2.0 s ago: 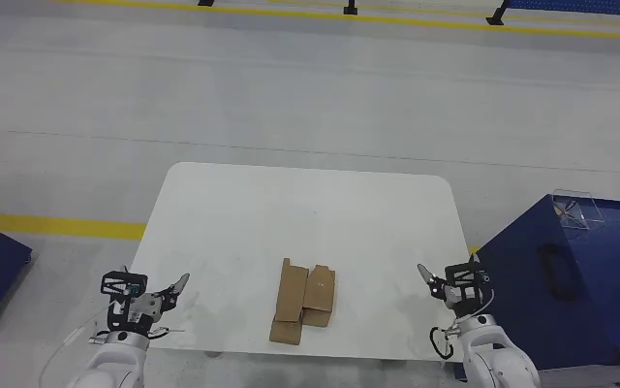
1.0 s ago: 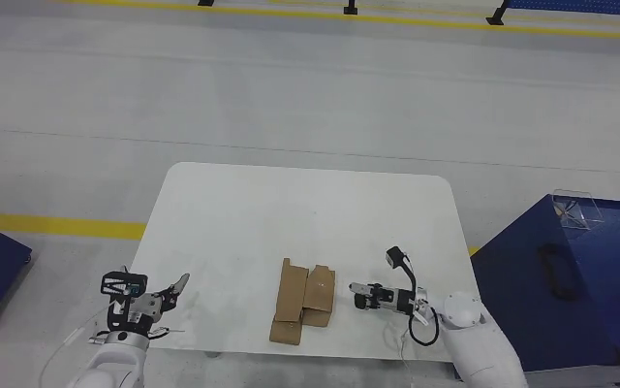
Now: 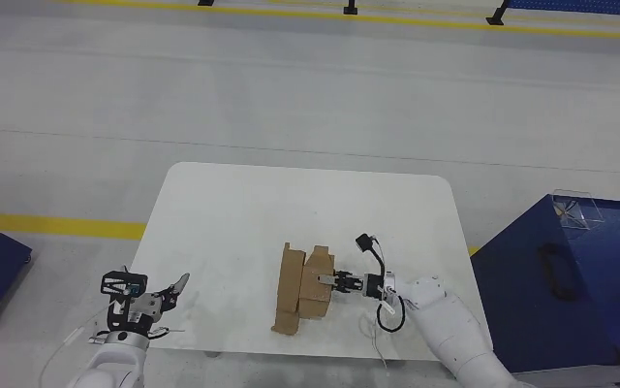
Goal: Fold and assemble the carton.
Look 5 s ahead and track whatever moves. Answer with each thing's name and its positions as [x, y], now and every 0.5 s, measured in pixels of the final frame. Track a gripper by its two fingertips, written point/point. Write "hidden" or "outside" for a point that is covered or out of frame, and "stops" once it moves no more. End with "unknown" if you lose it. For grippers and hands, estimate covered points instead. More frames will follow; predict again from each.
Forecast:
brown cardboard carton: [303, 287] [313, 267] [322, 250] [368, 266] [410, 252] [374, 200] [369, 224] [365, 242] [388, 230] [424, 215] [379, 250]
robot's right gripper: [317, 278]/[317, 278] [341, 262]/[341, 261] [355, 266]/[355, 265] [388, 249]/[387, 249] [407, 234]/[407, 235] [353, 208]/[353, 208] [378, 228]/[377, 228] [397, 253]/[396, 253] [390, 260]/[390, 259] [457, 227]/[457, 226] [382, 289]/[382, 288]

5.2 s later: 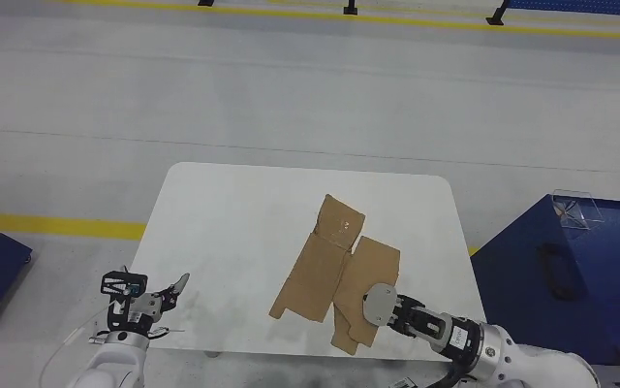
brown cardboard carton: [340, 275] [426, 250] [351, 239] [339, 254] [346, 245] [376, 211] [381, 221] [363, 253] [326, 283] [298, 314] [285, 321]
robot's left gripper: [127, 268]/[191, 276] [127, 268]/[191, 276] [127, 268]/[191, 276] [127, 268]/[191, 276] [127, 268]/[191, 276] [127, 268]/[191, 276] [127, 268]/[191, 276] [127, 268]/[191, 276] [138, 261]/[197, 268] [237, 301]/[228, 262] [258, 317]/[255, 296]
robot's right gripper: [363, 297]/[363, 297] [449, 277]/[450, 276] [377, 262]/[377, 261] [369, 269]/[369, 268] [414, 247]/[413, 248] [353, 240]/[353, 241] [425, 233]/[424, 233] [374, 266]/[373, 266] [356, 275]/[355, 275] [326, 311]/[326, 311] [303, 325]/[302, 325]

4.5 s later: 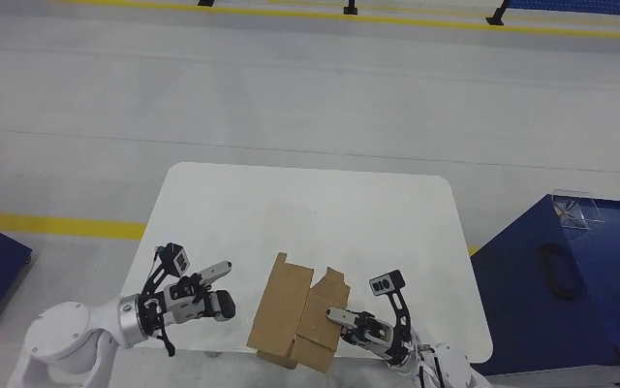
brown cardboard carton: [298, 314] [285, 321] [272, 327] [295, 287] [308, 266] [308, 272] [311, 255] [292, 312] [295, 327] [294, 333] [298, 323]
robot's left gripper: [237, 301]/[228, 262] [258, 317]/[255, 296] [259, 310]/[259, 309] [258, 242]/[258, 241] [288, 261]/[287, 261] [285, 264]/[285, 264] [239, 239]/[194, 219] [244, 236]/[184, 209] [293, 285]/[267, 248] [284, 299]/[270, 258] [272, 265]/[236, 231]
robot's right gripper: [326, 311]/[326, 311] [303, 325]/[302, 325] [312, 321]/[296, 328] [363, 322]/[348, 275] [328, 323]/[328, 282] [309, 303]/[310, 293] [321, 287]/[321, 287] [310, 334]/[310, 333] [311, 356]/[311, 355] [311, 348]/[312, 348] [318, 333]/[319, 333]

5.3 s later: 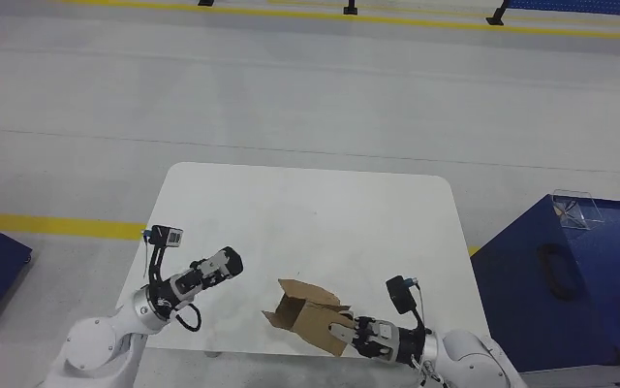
brown cardboard carton: [310, 315] [306, 327] [302, 337] [301, 340] [296, 321] [286, 293] [286, 284] [287, 274] [296, 264] [306, 267] [311, 271]
robot's left gripper: [241, 254]/[225, 255] [236, 291]/[263, 308] [252, 300]/[286, 320] [269, 311]/[293, 324] [283, 301]/[284, 301] [280, 284]/[280, 284] [286, 288]/[287, 287] [286, 288]/[286, 287] [302, 279]/[302, 278] [311, 279]/[311, 278] [317, 282]/[317, 282]
robot's right gripper: [328, 327]/[328, 326] [327, 340]/[327, 339] [323, 345]/[323, 345] [322, 348]/[322, 347] [335, 341]/[330, 325] [386, 332]/[355, 291] [416, 280]/[381, 258] [416, 279]/[382, 257] [427, 266]/[395, 240] [364, 268]/[375, 250] [333, 298]/[352, 277]

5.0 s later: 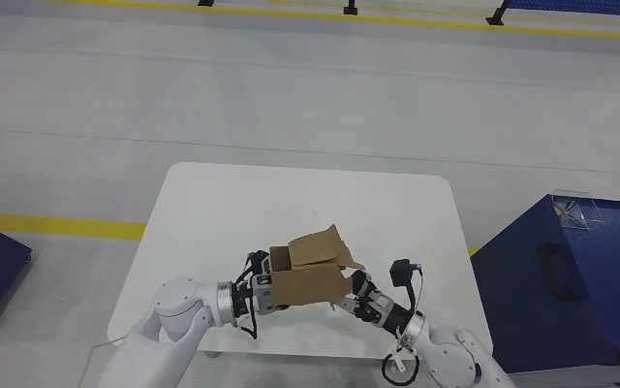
brown cardboard carton: [311, 271] [313, 276] [316, 285] [315, 275] [319, 287] [320, 290] [321, 291] [317, 291] [305, 271] stops
robot's left gripper: [317, 282]/[317, 282] [317, 285]/[317, 284] [318, 286]/[318, 285] [321, 288]/[321, 288] [326, 302]/[326, 301] [325, 306]/[325, 305] [326, 300]/[326, 300] [324, 300]/[324, 299] [314, 283]/[314, 282] [313, 270]/[313, 270] [314, 273]/[314, 273]
robot's right gripper: [333, 298]/[352, 277] [352, 283]/[365, 264] [343, 298]/[355, 273] [355, 278]/[369, 262] [347, 274]/[364, 260] [364, 261]/[375, 250] [365, 276]/[370, 257] [336, 286]/[350, 268] [369, 264]/[379, 250] [349, 273]/[373, 252] [335, 272]/[359, 249]

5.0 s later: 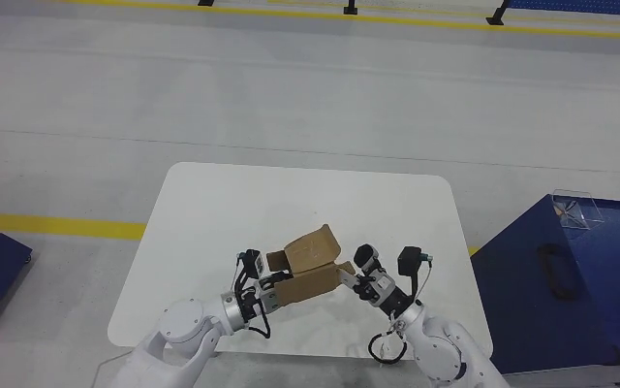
robot's left gripper: [314, 273]/[314, 273] [312, 270]/[312, 270] [314, 274]/[314, 273] [313, 273]/[313, 273] [314, 274]/[314, 274] [311, 270]/[311, 270] [320, 281]/[320, 280] [320, 286]/[320, 285] stops
robot's right gripper: [335, 272]/[359, 249] [349, 238]/[390, 212] [329, 244]/[373, 217] [322, 259]/[366, 230] [323, 255]/[367, 228] [355, 265]/[380, 249] [347, 275]/[360, 259] [345, 271]/[358, 254] [337, 272]/[354, 252] [335, 273]/[353, 252] [331, 274]/[350, 253]

